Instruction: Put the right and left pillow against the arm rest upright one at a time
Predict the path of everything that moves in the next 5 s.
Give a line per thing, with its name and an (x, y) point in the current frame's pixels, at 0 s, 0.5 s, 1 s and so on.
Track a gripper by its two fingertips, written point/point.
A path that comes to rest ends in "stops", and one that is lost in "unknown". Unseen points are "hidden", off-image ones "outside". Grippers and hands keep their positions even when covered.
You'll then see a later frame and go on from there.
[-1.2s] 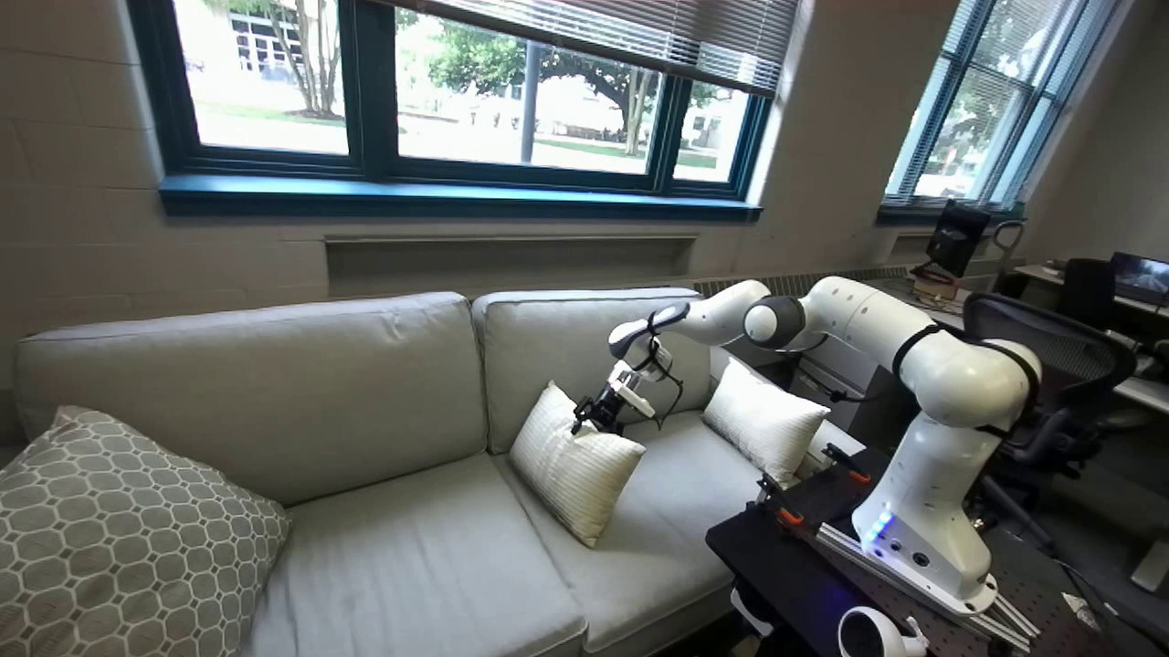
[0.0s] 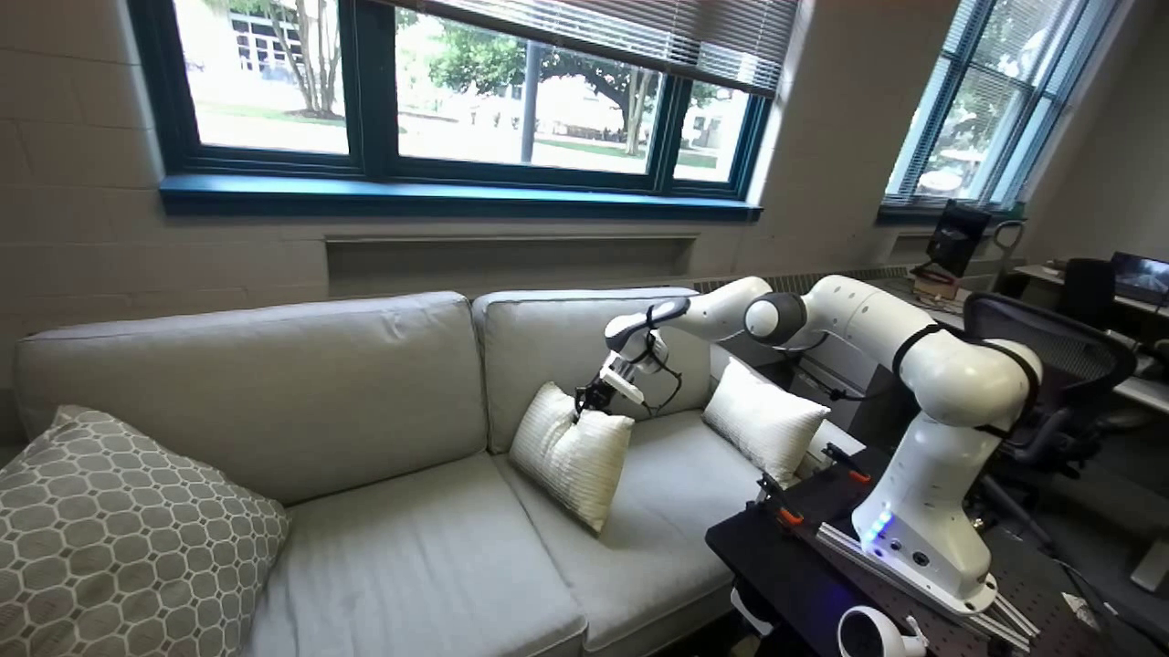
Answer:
cream textured pillow: (570, 456) (585, 447) (610, 439) (652, 414) (669, 422) (678, 438) (691, 443) (712, 432) (732, 422) stops
gripper: (577, 427)/(575, 426) (598, 413)/(596, 411) (618, 408)/(616, 406) (657, 381)/(656, 379) (708, 391)/(707, 389) (701, 405)/(700, 403) (686, 407)/(685, 405) (719, 404)/(717, 403) (744, 390)/(742, 389) (742, 398)/(740, 397) (747, 405)/(745, 404)

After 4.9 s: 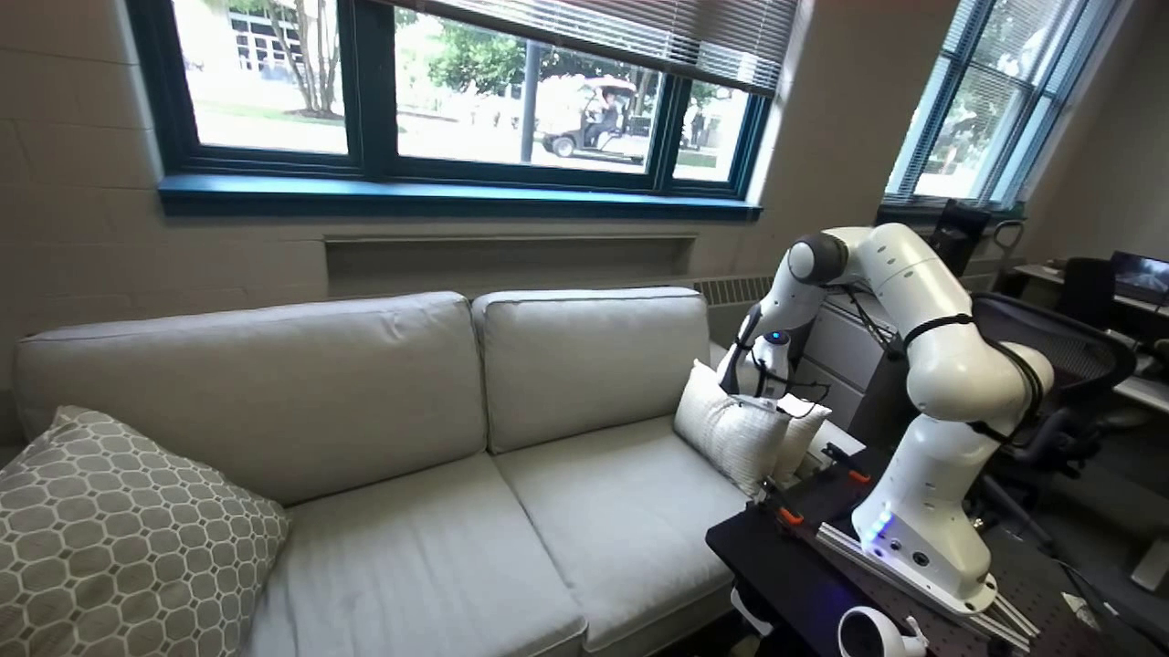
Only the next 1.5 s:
gripper: (743, 405)/(741, 404) (763, 410)/(759, 408) (770, 411)/(752, 401) (767, 389)/(745, 373)

